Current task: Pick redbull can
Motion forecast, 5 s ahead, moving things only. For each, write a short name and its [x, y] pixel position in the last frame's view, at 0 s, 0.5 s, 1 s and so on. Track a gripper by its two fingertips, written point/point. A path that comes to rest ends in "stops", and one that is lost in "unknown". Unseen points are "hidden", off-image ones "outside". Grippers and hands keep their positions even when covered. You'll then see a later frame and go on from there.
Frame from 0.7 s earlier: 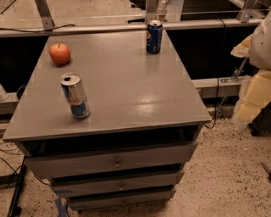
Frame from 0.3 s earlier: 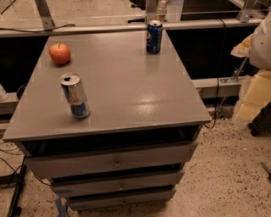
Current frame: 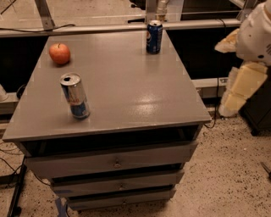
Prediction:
silver and blue Red Bull can: [75, 96] [75, 96] [75, 96] [75, 96] [75, 96] [75, 96] [75, 96] [76, 87] [77, 79] [77, 73] [63, 71]
robot gripper: [216, 48]/[224, 114] [166, 57]/[176, 115] [134, 67]/[140, 120] [113, 74]/[114, 123] [101, 77]/[96, 122] [90, 81]/[81, 122] [80, 87]/[71, 121] [78, 81]/[71, 108] [76, 74]/[72, 94] [74, 70]/[72, 85] [62, 66]/[63, 86]

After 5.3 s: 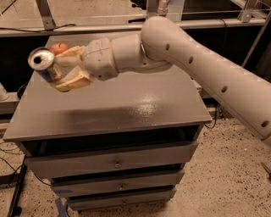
silver and blue Red Bull can: [50, 69] [48, 72] [45, 73] [41, 74] [36, 75] [32, 76] [28, 76] [29, 75] [37, 64] [52, 47] [66, 36]
robot gripper: [49, 62]/[53, 86] [47, 63]/[53, 89] [44, 63]/[51, 89] [35, 63]/[46, 88] [26, 63]/[41, 87] [18, 62]/[37, 85] [11, 60]/[37, 80] [12, 59]/[39, 79] [19, 46]/[47, 67] [36, 29]/[62, 51] [55, 18]/[75, 41]

